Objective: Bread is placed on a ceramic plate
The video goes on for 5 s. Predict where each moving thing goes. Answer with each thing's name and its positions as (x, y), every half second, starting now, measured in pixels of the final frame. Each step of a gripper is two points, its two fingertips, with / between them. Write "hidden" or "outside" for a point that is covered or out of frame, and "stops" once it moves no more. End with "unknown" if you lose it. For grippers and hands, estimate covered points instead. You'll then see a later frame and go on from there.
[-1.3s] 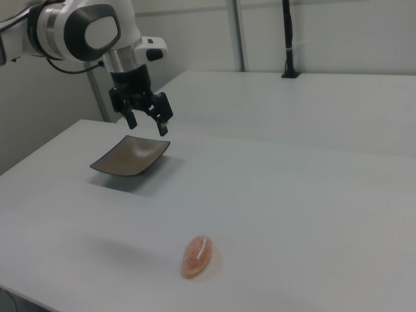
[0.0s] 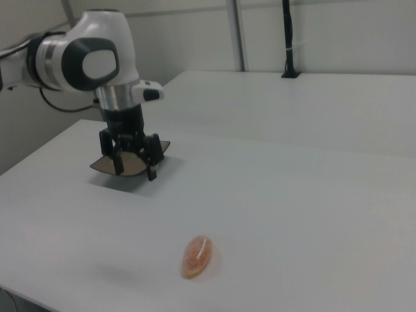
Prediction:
oval bread roll: (197, 257) (197, 257) (197, 257) (197, 257) (198, 257) (198, 257) (184, 221) (167, 178) (151, 136) (140, 136) (135, 140)
gripper: (152, 179)/(123, 173) (170, 221)/(141, 215) (199, 236)/(167, 232) (214, 250)/(182, 246) (214, 261)/(183, 256) (208, 265)/(191, 262) (204, 256)/(197, 255) (181, 195)/(175, 195) (155, 144)/(149, 143) (143, 136)/(138, 135) (137, 147)/(131, 146)

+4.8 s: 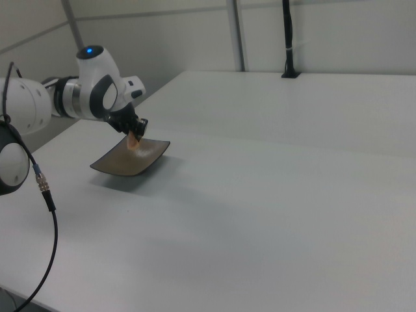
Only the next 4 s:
oval bread roll: (135, 136) (135, 144) (134, 151) (135, 154) stops
gripper: (140, 140)/(135, 140) (137, 154)/(131, 153) (139, 160)/(128, 158) (142, 158)/(125, 155) (143, 144)/(120, 141) (142, 117)/(118, 113) (131, 114)/(105, 108) (135, 135)/(110, 126) (158, 132)/(128, 126)

